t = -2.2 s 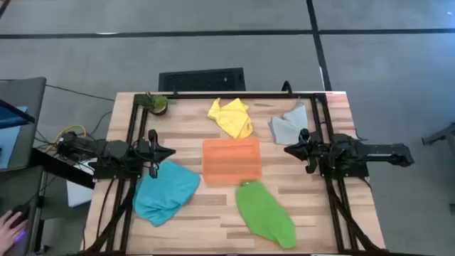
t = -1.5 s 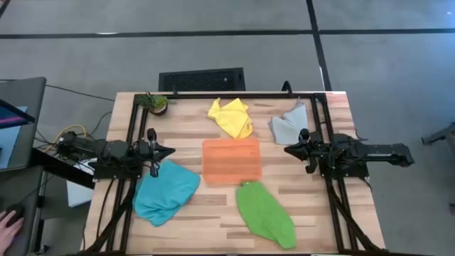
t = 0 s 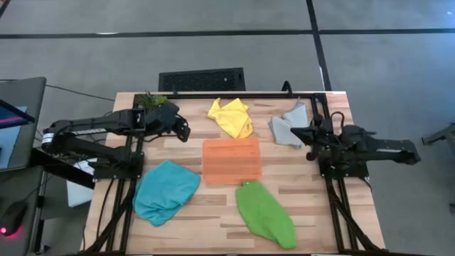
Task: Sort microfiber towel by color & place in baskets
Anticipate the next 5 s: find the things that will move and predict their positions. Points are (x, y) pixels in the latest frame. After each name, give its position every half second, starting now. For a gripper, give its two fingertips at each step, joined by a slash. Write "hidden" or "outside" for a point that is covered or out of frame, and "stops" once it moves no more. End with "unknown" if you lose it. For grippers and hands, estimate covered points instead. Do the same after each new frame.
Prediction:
robot's left gripper: (187, 120)/(187, 120) (196, 116)/(196, 116) (195, 114)/(198, 116) (193, 111)/(198, 114) stops
robot's right gripper: (290, 129)/(290, 129) (281, 124)/(282, 123) (260, 117)/(264, 115) (242, 111)/(247, 110) (239, 116)/(244, 114) (244, 113)/(249, 111) (243, 116)/(248, 113) (244, 115)/(248, 113) (244, 117)/(246, 116) (241, 116)/(242, 116) (234, 111)/(234, 111)

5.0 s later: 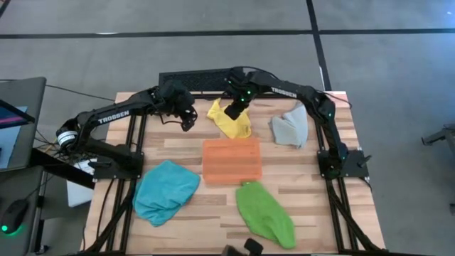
yellow microfiber towel: (231, 118) (232, 117) (237, 119) (239, 121) stops
robot's left gripper: (195, 109)/(197, 115) (208, 110)/(208, 118) (215, 108)/(214, 115) (218, 109)/(218, 113) (218, 112)/(218, 115) (217, 110)/(217, 114) (217, 109)/(217, 116) (218, 112)/(219, 119) (222, 114)/(221, 120) (221, 115)/(220, 121) (222, 118)/(221, 124)
robot's right gripper: (234, 111)/(234, 111) (233, 109)/(233, 109) (243, 115)/(243, 115) stops

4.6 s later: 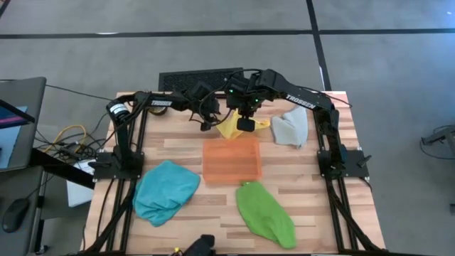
yellow microfiber towel: (239, 123) (239, 123) (237, 124) (236, 121) (231, 109) (223, 99) (220, 95) (219, 92) (218, 88) (219, 91) (220, 104)
robot's left gripper: (221, 115)/(220, 121) (221, 118)/(220, 124) (216, 125)/(216, 127) (213, 116)/(213, 116) (202, 103)/(202, 103) (194, 94)/(194, 94) (187, 78)/(187, 78) (186, 75)/(186, 75) (188, 72)/(188, 72) (188, 86)/(188, 86) (188, 103)/(188, 103)
robot's right gripper: (241, 113)/(241, 113) (241, 114)/(241, 113) (242, 113)/(242, 113) (243, 108)/(243, 108) (250, 90)/(251, 90) (244, 78)/(244, 77) (244, 67)/(244, 67) (246, 68)/(246, 68) (248, 63)/(248, 63) (250, 78)/(250, 77) (250, 92)/(250, 92)

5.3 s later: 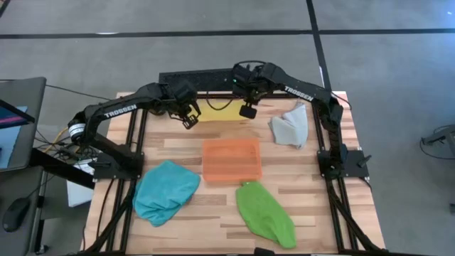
yellow microfiber towel: (220, 110) (218, 119) (217, 122) (216, 124) (215, 124) (215, 123) stops
robot's left gripper: (188, 110)/(188, 110) (187, 123)/(187, 123) (185, 134)/(185, 134) (187, 137)/(187, 137) (186, 131)/(186, 131) (186, 121)/(186, 121) (184, 117)/(184, 117) (185, 117)/(185, 117) (182, 115)/(184, 116) (182, 114)/(186, 118) (186, 132)/(187, 136)
robot's right gripper: (250, 101)/(250, 100) (250, 113)/(250, 113) (246, 119)/(246, 119) (248, 128)/(248, 128) (242, 120)/(242, 120) (241, 111)/(241, 111) (241, 106)/(241, 106) (242, 108)/(242, 108) (240, 108)/(242, 106) (240, 110)/(243, 104) (239, 106)/(241, 99)

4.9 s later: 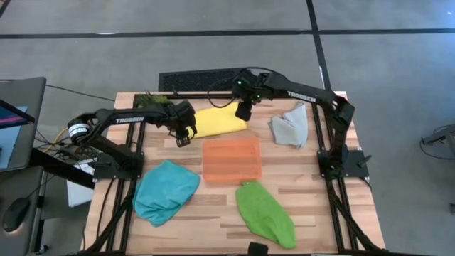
yellow microfiber towel: (214, 121) (214, 121) (214, 121) (214, 121) (215, 121) (218, 119) (224, 118) (229, 118) (233, 118) (238, 120) (240, 120)
robot's left gripper: (186, 128)/(187, 133) (190, 134)/(191, 139) (187, 134)/(188, 139) (186, 135)/(187, 139) (187, 137)/(187, 137) (193, 126)/(193, 126) (203, 120)/(203, 120) (219, 115)/(219, 115) (231, 117)/(231, 117) (240, 120)/(240, 120) (242, 119)/(242, 119)
robot's right gripper: (240, 106)/(242, 100) (238, 108)/(239, 100) (237, 108)/(239, 101) (237, 108)/(239, 101) (237, 109)/(239, 101) (241, 108)/(243, 101) (241, 107)/(244, 100) (243, 108)/(245, 101) (249, 102)/(252, 95) stops

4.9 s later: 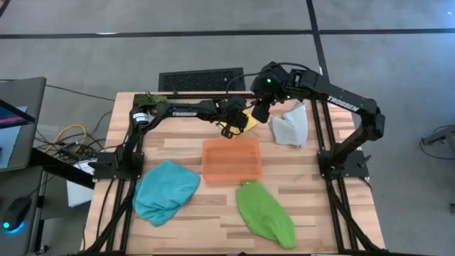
robot's left gripper: (242, 119)/(242, 119) (247, 116)/(246, 118) (244, 111)/(244, 116) (222, 116)/(224, 120) (217, 117)/(219, 120) (217, 119)/(220, 122) (216, 121)/(219, 123) (216, 123)/(220, 125) (219, 122)/(223, 123) (221, 122)/(225, 123) (222, 122)/(222, 122)
robot's right gripper: (251, 104)/(254, 96) (251, 104)/(254, 97) (251, 104)/(254, 97) (258, 106)/(261, 100) (253, 115)/(255, 110) stops

